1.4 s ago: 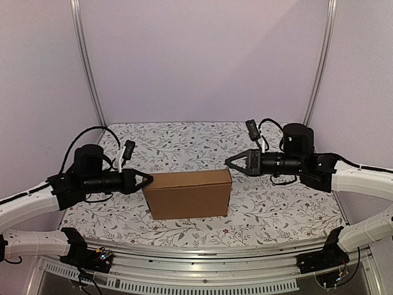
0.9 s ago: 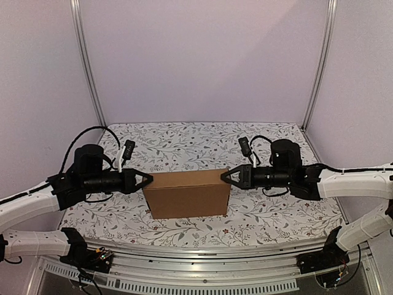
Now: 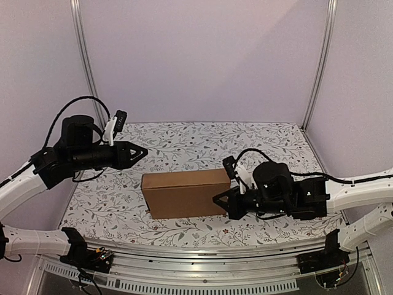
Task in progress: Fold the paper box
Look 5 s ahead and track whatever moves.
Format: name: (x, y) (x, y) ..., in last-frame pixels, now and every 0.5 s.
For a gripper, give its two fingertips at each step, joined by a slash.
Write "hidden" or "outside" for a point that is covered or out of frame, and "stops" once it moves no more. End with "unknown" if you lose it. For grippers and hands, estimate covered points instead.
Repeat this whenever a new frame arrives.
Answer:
brown cardboard box: (187, 194) (187, 194) (187, 194) (184, 193) (182, 193) (178, 195) (175, 197) (175, 197) (187, 195) (195, 193) (200, 192)
robot's left gripper: (140, 151)/(147, 152) (141, 157)/(161, 157) (155, 167)/(166, 166) (166, 172)/(173, 172) (175, 176)/(179, 176) (170, 178)/(175, 177) (139, 175)/(155, 173) (126, 195)/(144, 191) (145, 193)/(161, 188) (167, 181)/(183, 176) (156, 161)/(177, 158)
robot's right gripper: (214, 199)/(214, 199) (220, 219)/(220, 218) (215, 217)/(215, 217) (204, 206)/(204, 206) (198, 191)/(198, 191) (222, 182)/(222, 182) (239, 170)/(240, 170) (250, 167)/(250, 167) (260, 176)/(260, 176) (275, 175)/(280, 175) (278, 163)/(303, 162)

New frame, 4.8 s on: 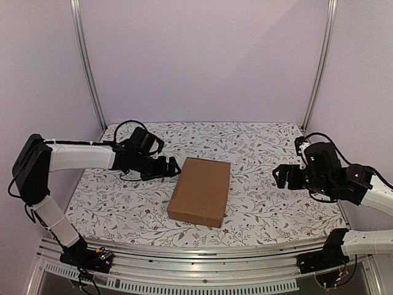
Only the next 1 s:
robot's left gripper: (160, 175)/(180, 171) (140, 139)/(163, 135) (109, 128)/(131, 129)
robot's right gripper: (274, 172)/(297, 172) (297, 137)/(324, 140) (312, 131)/(338, 135)

